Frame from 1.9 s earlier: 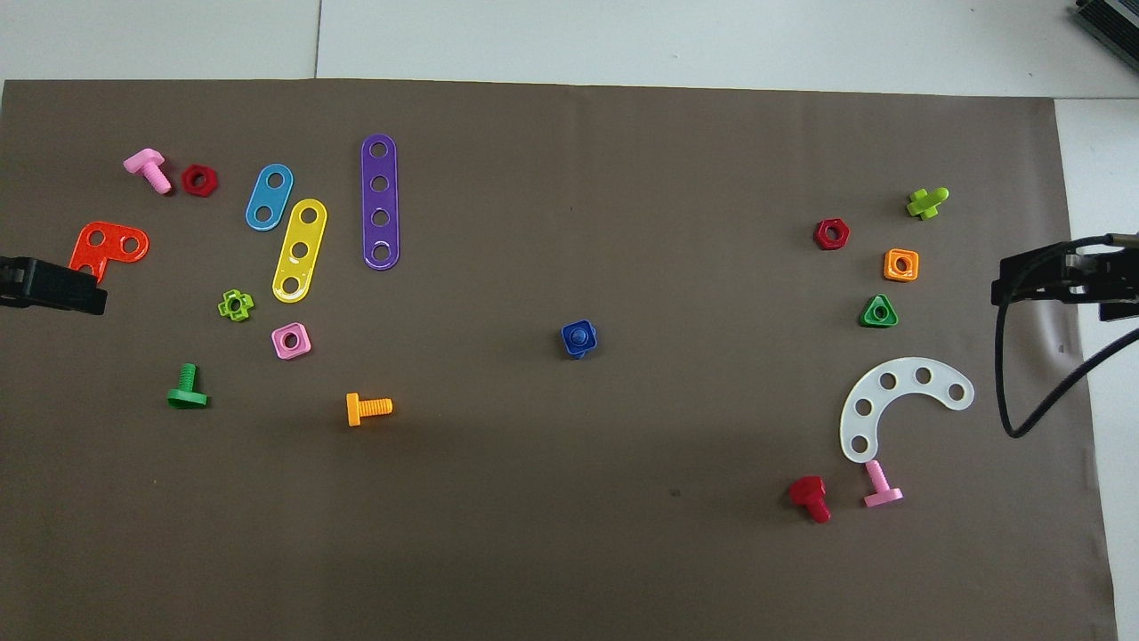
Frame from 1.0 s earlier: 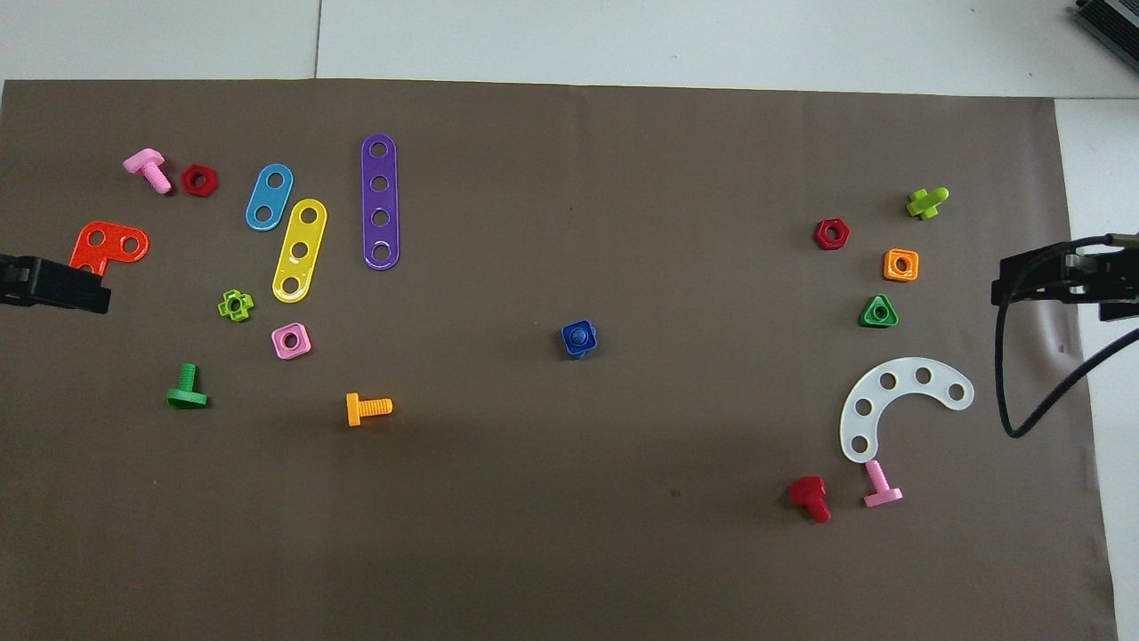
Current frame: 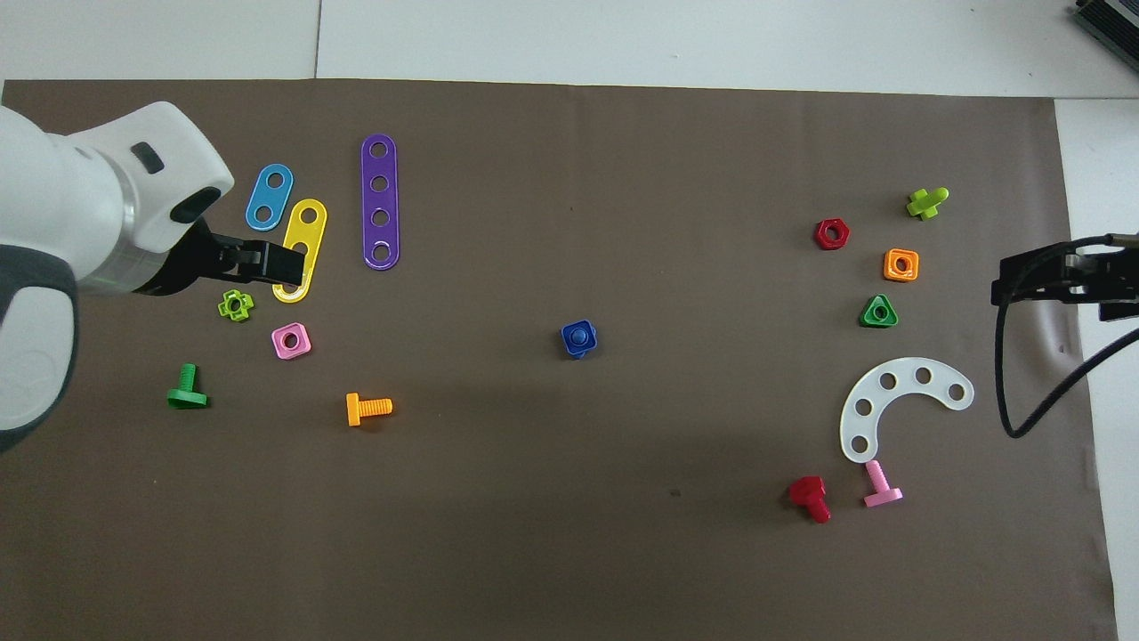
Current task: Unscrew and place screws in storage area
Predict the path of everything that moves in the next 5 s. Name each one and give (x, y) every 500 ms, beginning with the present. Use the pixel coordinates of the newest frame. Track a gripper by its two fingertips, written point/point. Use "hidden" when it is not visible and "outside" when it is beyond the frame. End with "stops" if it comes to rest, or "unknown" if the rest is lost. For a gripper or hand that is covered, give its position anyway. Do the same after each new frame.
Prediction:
robot's left gripper: (324, 267)/(233, 259) (456, 260)/(377, 260) (544, 286)/(474, 290) (591, 308)/(527, 313) (598, 321)/(540, 327) (597, 330)/(545, 335) (597, 332)/(547, 336) (589, 331)/(558, 333) (592, 322)/(562, 326) (589, 319)/(557, 323) (527, 311)/(494, 315)

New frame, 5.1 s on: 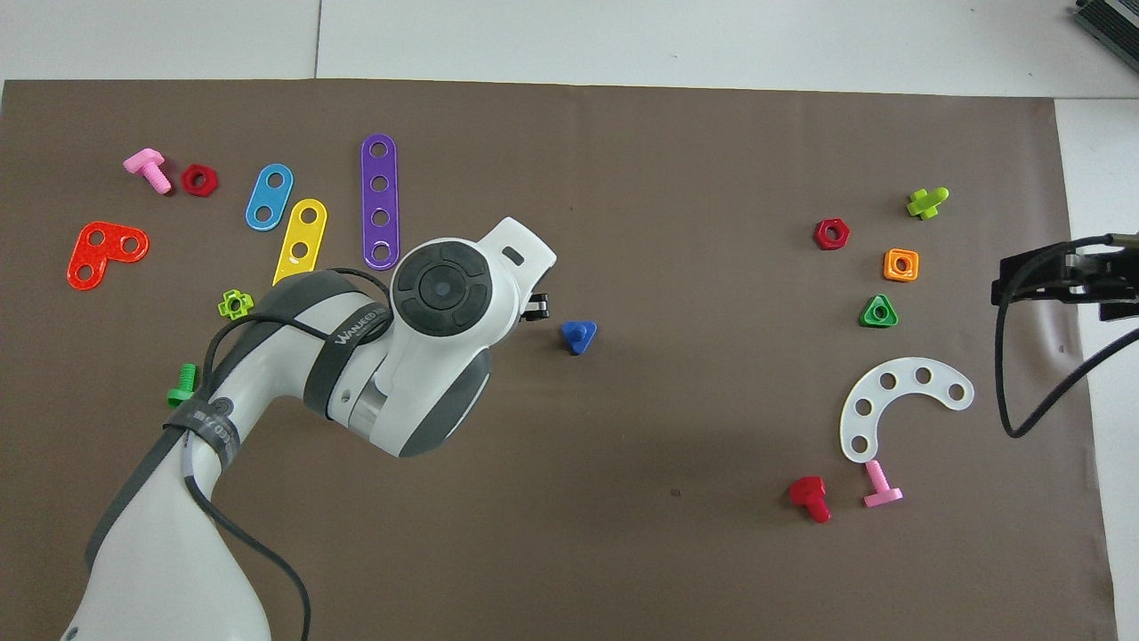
blue square nut: hidden (435, 309) (365, 313) stops
robot's left gripper: (503, 307)/(470, 310) (415, 295)/(383, 294) (368, 304)/(334, 301) (376, 298)/(311, 292) (277, 279)/(196, 269) (118, 251)/(12, 240) (71, 269)/outside stops
robot's right gripper: (1104, 307)/(1001, 293) (1098, 308)/(995, 294) (1047, 306)/(944, 301) (850, 296)/(756, 292) (680, 295)/(602, 290) (628, 320)/(560, 318) (609, 334)/(546, 336) (599, 339)/(557, 341) (595, 338)/(562, 340) stops

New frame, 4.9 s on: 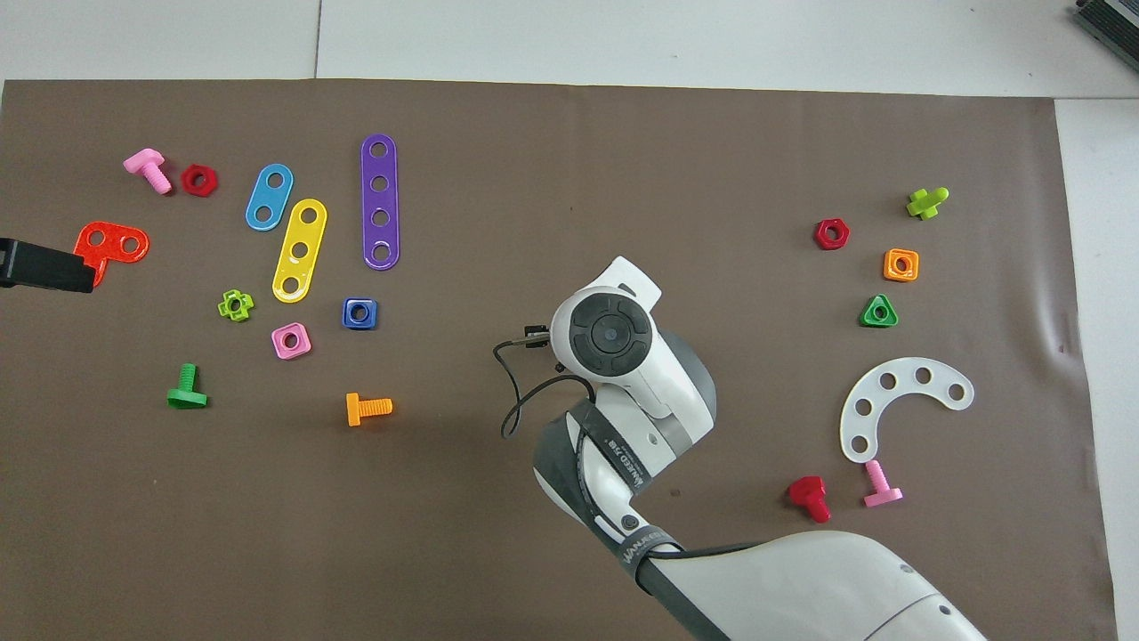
blue triangular-head screw: hidden hidden hidden hidden (782, 247) (806, 281) (815, 303) stops
robot's right gripper: (592, 330)/(559, 332) (586, 333)/(569, 334) (586, 330)/(573, 331) (646, 283)/(632, 283) (801, 238)/(787, 238) (840, 277)/(827, 278) (826, 298)/(813, 299) (828, 306)/(805, 308) (882, 266)/(815, 263) (1012, 257)/(928, 244) outside/(1048, 267)

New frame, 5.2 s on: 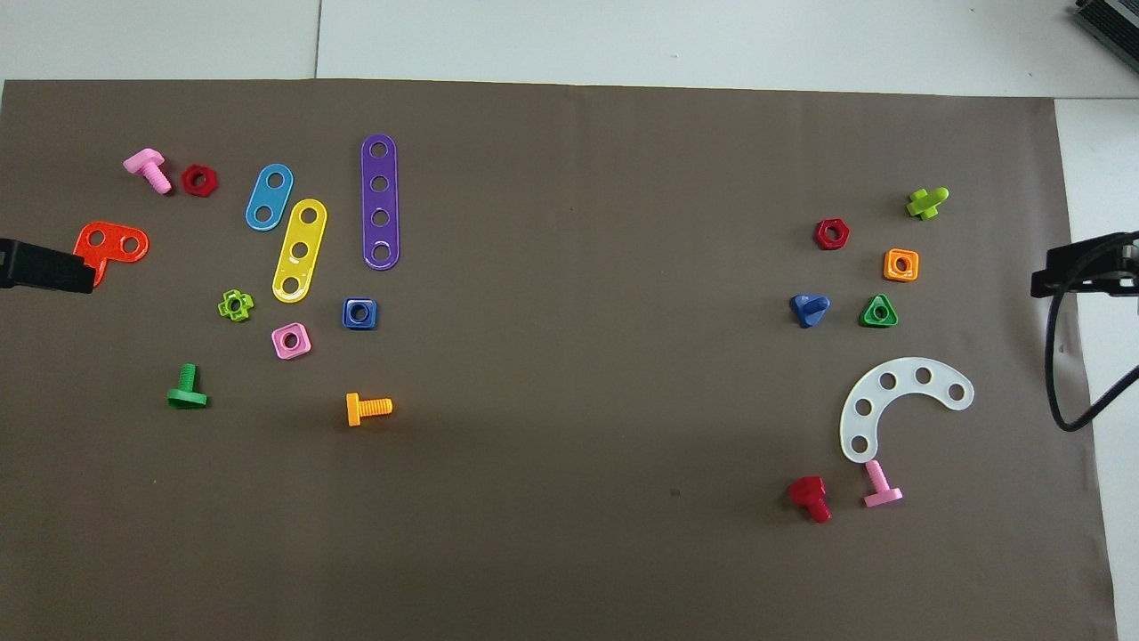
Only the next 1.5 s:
robot's right gripper: outside/(1041, 285) (1125, 312)/(1024, 300) (1135, 313)/(1031, 304) (1124, 319)/(1020, 312)

